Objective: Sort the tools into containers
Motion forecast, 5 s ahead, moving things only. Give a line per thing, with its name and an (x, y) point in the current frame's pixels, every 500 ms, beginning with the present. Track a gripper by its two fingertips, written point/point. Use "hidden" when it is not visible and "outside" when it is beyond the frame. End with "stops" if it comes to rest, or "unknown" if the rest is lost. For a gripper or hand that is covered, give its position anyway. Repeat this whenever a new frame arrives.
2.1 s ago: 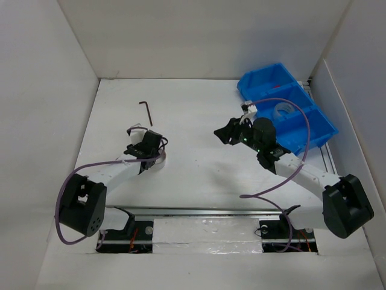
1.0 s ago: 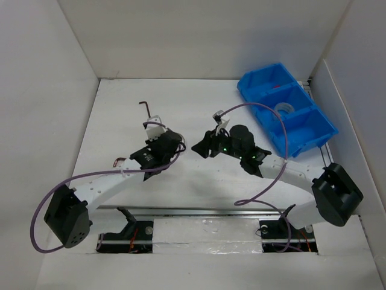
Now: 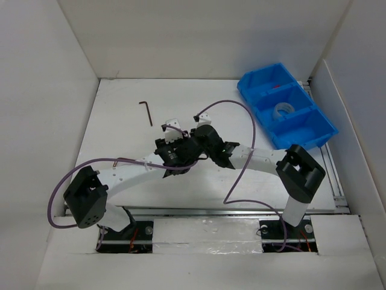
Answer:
white tape roll: hidden (216, 94) (273, 70) (269, 92) (270, 99) (273, 107) (271, 109) (270, 110) (268, 111) stops
robot's left gripper: (167, 150)/(182, 145) (174, 134)/(197, 127) (185, 149)/(207, 152) (185, 149)/(207, 152) (185, 149)/(207, 152) (185, 148)/(207, 152) stops
robot's right gripper: (189, 144)/(190, 144) (224, 93)/(224, 93) (276, 78)/(276, 78) (277, 99)/(278, 99) (280, 103)/(281, 103) (285, 112)/(286, 112) (279, 113)/(283, 114) (289, 98)/(297, 100) (283, 96)/(292, 98) (266, 102)/(266, 102) (264, 110)/(264, 110)

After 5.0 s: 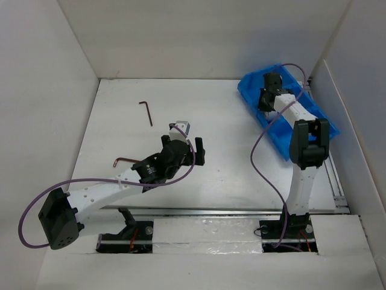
small dark hex key: (147, 112) (147, 112) (147, 112) (147, 112) (147, 112) hidden hidden (147, 112) (147, 112) (147, 114) (150, 120)
robot's left gripper: (182, 148)/(204, 151) (181, 148)/(204, 151) (181, 148)/(203, 150) (179, 150)/(201, 152) (163, 145)/(184, 138) (151, 121)/(166, 110) (148, 115)/(158, 110) (145, 117)/(155, 113) (144, 116)/(152, 114) (148, 114)/(149, 114) (149, 124)/(151, 123)
robot's right gripper: (264, 110)/(264, 110) (268, 110)/(268, 110) (270, 105)/(270, 105) (268, 91)/(268, 91) (236, 137)/(242, 136) (226, 140)/(233, 138) (238, 140)/(244, 137) (237, 143)/(243, 140) (237, 142)/(243, 139) (238, 142)/(244, 139) (234, 141)/(241, 139)

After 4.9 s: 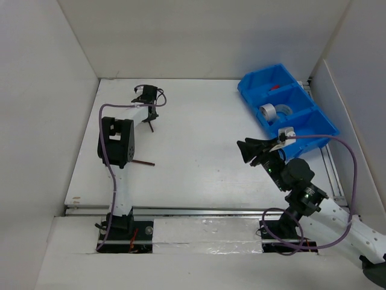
small dark hex key: (148, 119) (154, 124) (168, 126) (185, 127) (190, 127) (191, 129) (233, 121) (281, 115) (298, 130) (299, 134) (297, 135)
robot's left gripper: (148, 120)/(150, 120) (155, 125)/(156, 124) (178, 125)/(179, 125) (188, 127)/(190, 127) (190, 129)/(192, 129) (192, 130)/(193, 130) (177, 136)/(198, 135) (163, 145)/(183, 141) stops
robot's right gripper: (237, 140)/(244, 138) (229, 135)/(236, 134) (213, 126)/(219, 124) (199, 126)/(204, 125) (192, 120)/(196, 119) (189, 118)/(189, 118) (201, 118)/(201, 118) (286, 103)/(286, 103) (309, 123)/(309, 123) (305, 126)/(306, 127) (305, 115)/(308, 119)

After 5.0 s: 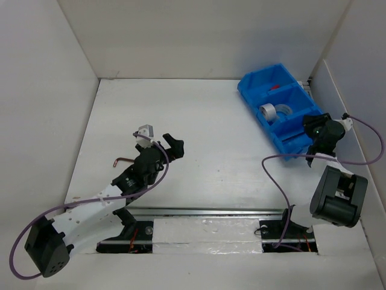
large brown hex key: (133, 161) (133, 161) (133, 161) (133, 161) (133, 161) (133, 161) (134, 159) (138, 154) (158, 147) (186, 138) (212, 138)
robot's left gripper: (163, 146)/(182, 141) (168, 140)/(188, 134) (145, 145)/(153, 129) (140, 156)/(145, 138) (142, 163)/(147, 146) (140, 164)/(143, 151) (141, 160)/(142, 155) (142, 158)/(142, 156) (159, 150)/(160, 149) (183, 140)/(185, 140) (212, 151)/(214, 151)
robot's right gripper: (305, 115)/(308, 119) (267, 101)/(271, 102) (239, 125)/(244, 124) (236, 131)/(240, 129) (239, 129)/(244, 128) (239, 129)/(244, 128) (240, 128)/(245, 127) (241, 129)/(246, 128) (235, 131)/(240, 130) (226, 133)/(231, 131) (216, 135)/(220, 133)

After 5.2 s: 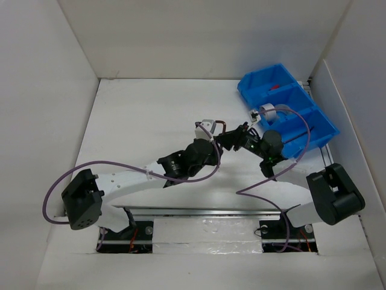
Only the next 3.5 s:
large brown hex key: (222, 139) (226, 134) (262, 128) (299, 125) (297, 129) (298, 135) stops
robot's left gripper: (220, 149)/(221, 150) (212, 148)/(229, 151) (198, 150)/(219, 153) (190, 148)/(212, 148) (189, 150)/(210, 150) (188, 149)/(209, 149) (187, 144)/(209, 144) (178, 133)/(202, 135)
robot's right gripper: (214, 136)/(218, 134) (212, 134)/(213, 133) (277, 105)/(278, 106) (301, 118)/(301, 119) (299, 117)/(301, 120) (306, 107)/(310, 114) (267, 102)/(278, 106) (233, 130)/(250, 125)

